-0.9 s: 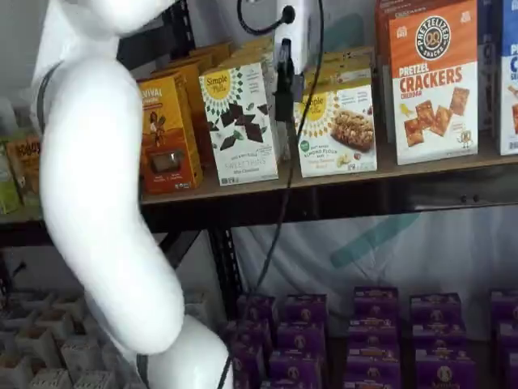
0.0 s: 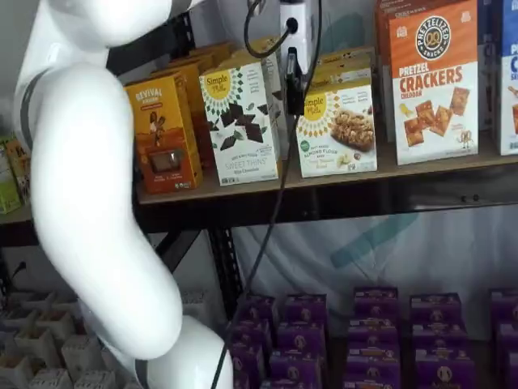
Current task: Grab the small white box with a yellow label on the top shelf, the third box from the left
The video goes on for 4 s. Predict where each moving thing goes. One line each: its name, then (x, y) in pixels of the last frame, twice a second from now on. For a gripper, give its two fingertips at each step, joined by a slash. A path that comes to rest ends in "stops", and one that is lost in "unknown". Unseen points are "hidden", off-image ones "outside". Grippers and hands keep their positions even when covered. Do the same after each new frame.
white and yellow almond flour bar box: (335, 129) (335, 129) (335, 129) (335, 129) (335, 129) (335, 129) (334, 129) (331, 131) (319, 137)
gripper: (295, 112)/(303, 82) (311, 121)/(318, 101) (318, 126)/(323, 107) (317, 127)/(322, 112) (318, 127)/(322, 114) (318, 127)/(322, 116) (318, 127)/(321, 118) (316, 127)/(318, 119) (305, 129)/(308, 122)

